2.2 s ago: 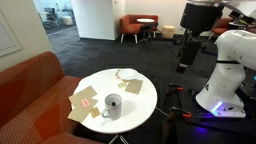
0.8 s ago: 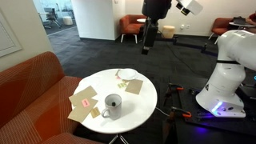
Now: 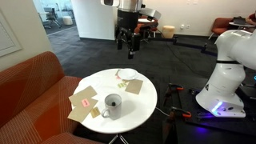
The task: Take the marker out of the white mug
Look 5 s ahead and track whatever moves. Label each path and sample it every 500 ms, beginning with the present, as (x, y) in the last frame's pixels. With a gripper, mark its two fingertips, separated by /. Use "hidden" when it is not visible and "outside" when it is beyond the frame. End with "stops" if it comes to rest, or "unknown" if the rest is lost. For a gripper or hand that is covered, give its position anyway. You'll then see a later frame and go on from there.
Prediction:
gripper: (119, 49)/(129, 58) (113, 66)/(129, 70) (113, 75)/(130, 76) (112, 76)/(129, 77) (108, 81)/(126, 81) (106, 84)/(124, 82) (111, 92)/(124, 89) (109, 97)/(120, 95) (109, 99)/(119, 97) (109, 102)/(117, 100) (109, 104)/(117, 102)

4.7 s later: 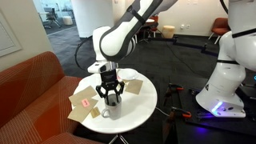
white marker with black cap: (113, 109) (113, 109) (113, 109) (111, 107) (110, 100) (112, 88) (115, 78) (120, 73) (128, 76) (137, 85) (141, 88)
gripper: (108, 103)/(117, 101) (109, 104)/(117, 103) (111, 105)/(114, 104) (109, 104)/(113, 103) (108, 96)/(112, 95) (110, 85)/(115, 85) (112, 74)/(116, 75) (115, 69)/(118, 70) (123, 73)/(125, 75) (132, 83)/(134, 84) (135, 86)/(136, 87)

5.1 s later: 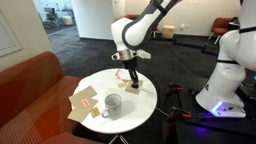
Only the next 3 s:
white marker with black cap: (142, 89) (140, 89) (139, 94) (138, 98) (138, 103) (138, 108) (138, 113)
gripper: (136, 86)/(136, 87) (135, 86)/(135, 87) (133, 88)/(133, 90) (133, 90)/(133, 93) (131, 87)/(130, 94) (128, 80)/(128, 88) (130, 73)/(132, 82)

